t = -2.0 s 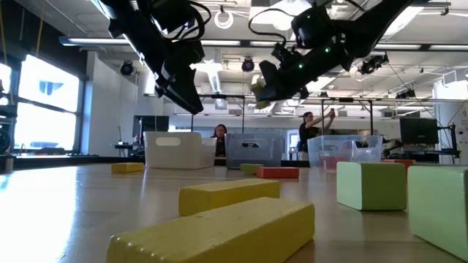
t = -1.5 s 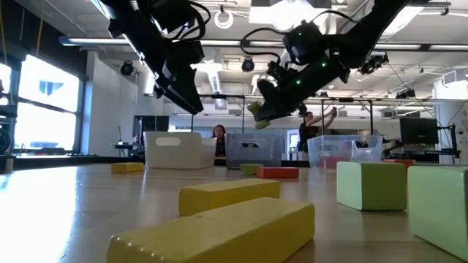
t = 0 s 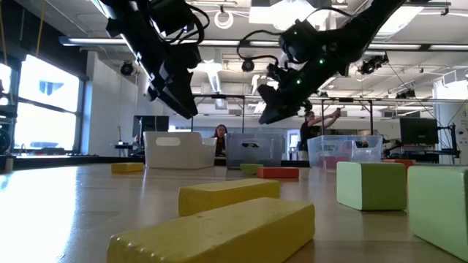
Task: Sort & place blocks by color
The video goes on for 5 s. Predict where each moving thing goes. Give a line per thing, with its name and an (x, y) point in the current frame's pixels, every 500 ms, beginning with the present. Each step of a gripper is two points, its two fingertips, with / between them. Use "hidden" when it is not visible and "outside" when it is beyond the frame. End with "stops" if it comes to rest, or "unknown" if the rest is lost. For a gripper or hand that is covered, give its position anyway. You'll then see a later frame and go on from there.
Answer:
flat yellow block: (127, 167) (127, 167) (127, 167) (127, 167) (127, 167) (127, 167) (127, 167) (137, 150) (148, 133) (159, 125) (170, 119)
robot's left gripper: (191, 117)/(196, 115) (175, 124)/(183, 120) (138, 133)/(148, 133) (125, 145)/(138, 145) (130, 146)/(143, 146) (124, 160)/(137, 161) (119, 170)/(132, 173) (125, 167)/(131, 169) (141, 139)/(146, 140) (169, 103)/(174, 102) (171, 111)/(175, 110)
robot's right gripper: (260, 123)/(264, 123) (259, 109)/(262, 109) (261, 109)/(264, 110) (261, 110)/(264, 110) (261, 110)/(264, 110) (260, 109)/(263, 109) (260, 109)/(263, 109) (260, 106)/(263, 107) (263, 103)/(265, 104) (278, 108)/(279, 108) (290, 108)/(290, 109)

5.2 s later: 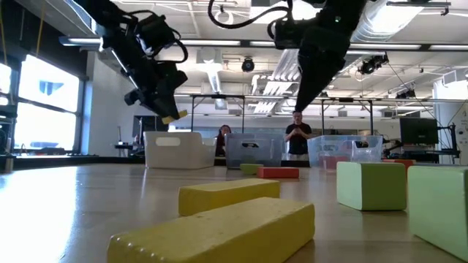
flat yellow block: (175, 117) (174, 132) hidden hidden hidden hidden hidden hidden hidden hidden hidden
green cube: (371, 186) (371, 186) (371, 186) (371, 186) (371, 186) (371, 186) (371, 186) (371, 186) (371, 186) (373, 185) (349, 173)
robot's left gripper: (171, 119)/(176, 118) (173, 136)/(178, 135) (172, 138)/(178, 137) (170, 139)/(180, 137) (184, 116)/(193, 113) (173, 107)/(180, 104) (175, 103)/(181, 99) stops
robot's right gripper: (298, 111)/(299, 112) (343, 117)/(342, 117) (407, 113)/(401, 114) (423, 103)/(413, 107) (390, 87)/(378, 93) (362, 66)/(339, 80) (364, 47)/(330, 67) (382, 106)/(341, 117) (409, 184)/(360, 181) (390, 193)/(364, 190) (365, 179)/(351, 178)

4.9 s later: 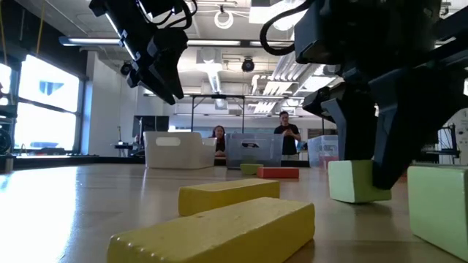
green cube: (359, 181) (308, 142) (285, 123) (269, 110) (259, 111) (259, 126) (259, 131) hidden hidden hidden hidden
robot's left gripper: (175, 103)/(181, 99) (174, 102)/(180, 98) (174, 100)/(179, 96) (173, 98)/(177, 92) (166, 94)/(168, 84) (137, 96)/(137, 86) (100, 93)/(99, 80) (83, 89)/(82, 74) (42, 101)/(45, 89) (24, 88)/(25, 63) outside
robot's right gripper: (373, 185)/(357, 184) (317, 146)/(310, 145) (280, 117)/(279, 115) (263, 109)/(264, 106) (258, 112)/(260, 111) (259, 130)/(262, 129) (258, 134)/(262, 133) (257, 135)/(263, 133) (262, 126)/(266, 124) stops

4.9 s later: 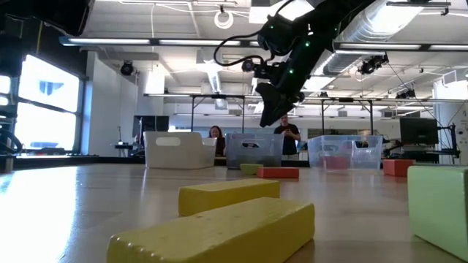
robot's left gripper: outside outside outside outside outside outside outside outside (0, 195)/outside (109, 145)/(110, 144) (174, 106)/(178, 105)
robot's right gripper: (262, 126)/(267, 125) (263, 127)/(268, 127) (263, 127)/(268, 127) (263, 127)/(268, 127) (263, 127)/(268, 127) (263, 127)/(268, 127) (263, 127)/(268, 127) (264, 128)/(269, 127) (265, 122)/(269, 121) (275, 94)/(278, 94) (284, 97)/(285, 98)

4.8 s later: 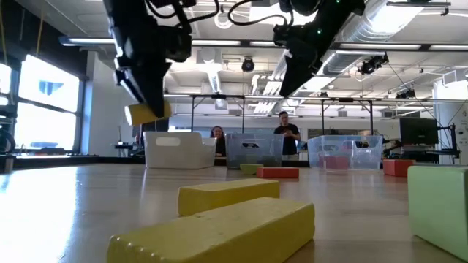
thick yellow block: (148, 113) (175, 111) (177, 119) (173, 129) hidden hidden hidden hidden hidden hidden hidden
robot's left gripper: (159, 117)/(162, 117) (182, 106)/(187, 106) (188, 126)/(192, 124) (178, 130)/(182, 129) (175, 130)/(182, 130) (181, 126)/(188, 124) (202, 112)/(208, 108) (202, 106)/(206, 99) (201, 101)/(203, 92) (203, 100)/(205, 90) (204, 99)/(208, 89)
robot's right gripper: (281, 95)/(283, 96) (285, 97)/(285, 98) (298, 103)/(297, 104) (323, 105)/(324, 108) (351, 92)/(353, 99) (409, 75)/(404, 87) outside outside outside outside outside

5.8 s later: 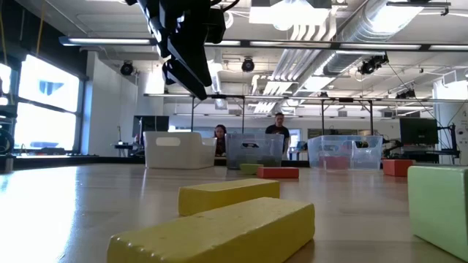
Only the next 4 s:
red block: hidden hidden hidden hidden hidden hidden hidden (397, 80) (355, 72)
robot's left gripper: (205, 99)/(209, 88) (205, 99)/(209, 88) (206, 99)/(209, 88) (206, 99)/(209, 88) (206, 99)/(209, 88) (207, 99)/(209, 90) (204, 102)/(203, 96) (188, 106)/(185, 103) (180, 113)/(178, 110)
robot's right gripper: outside outside outside outside outside outside outside (405, 86)/(407, 85) (362, 80)/(364, 80)

